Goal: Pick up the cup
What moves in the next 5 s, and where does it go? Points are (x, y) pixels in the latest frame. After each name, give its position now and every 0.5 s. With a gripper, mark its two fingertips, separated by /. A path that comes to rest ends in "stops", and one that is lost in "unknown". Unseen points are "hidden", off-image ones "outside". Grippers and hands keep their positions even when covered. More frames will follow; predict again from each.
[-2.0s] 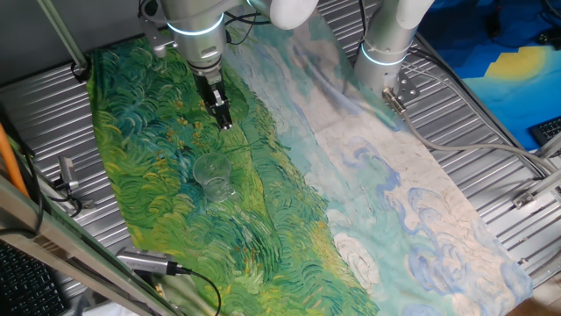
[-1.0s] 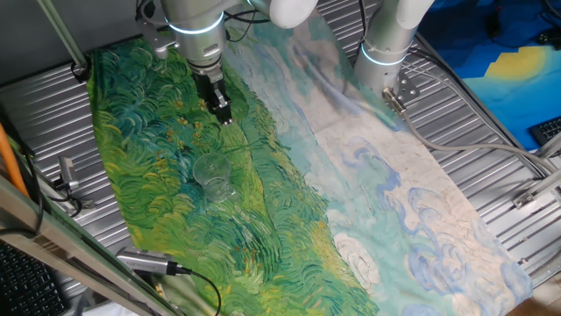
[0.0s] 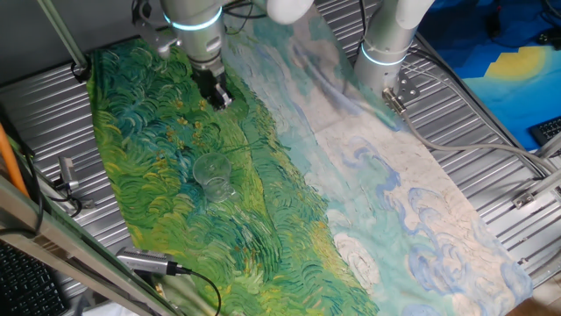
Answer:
gripper: (219, 110)/(219, 110) (221, 102)/(221, 102) (210, 124)/(210, 124) (197, 140)/(197, 140) (201, 149)/(197, 145) (204, 153)/(193, 144) (205, 152)/(194, 142) (205, 152)/(193, 143) (209, 154)/(191, 140) (215, 168)/(197, 154) (218, 171)/(194, 153)

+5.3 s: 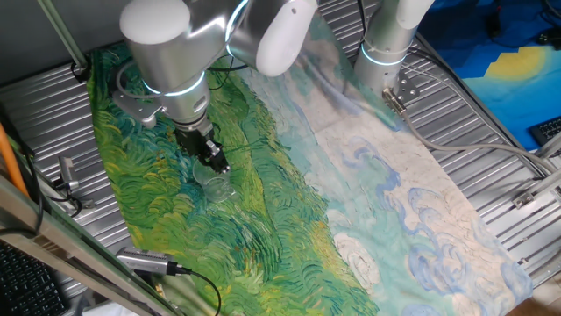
gripper: (219, 172)/(194, 154) (224, 176)/(194, 155) (225, 178)/(195, 156) stops

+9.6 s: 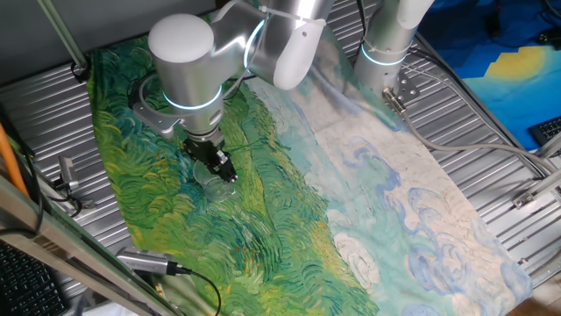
clear plastic cup: (214, 176) (214, 176) (214, 176) (214, 176) (214, 176) (214, 174) (215, 156) (216, 152) (215, 153) (217, 152) (219, 149)
gripper: (226, 181)/(199, 161) (226, 181)/(199, 161) (226, 181)/(199, 161) (226, 181)/(199, 161) (226, 181)/(199, 161) (226, 179)/(199, 159) (230, 157)/(200, 132) (230, 154)/(200, 130) (229, 155)/(200, 130) (231, 154)/(202, 128) (233, 153)/(204, 127)

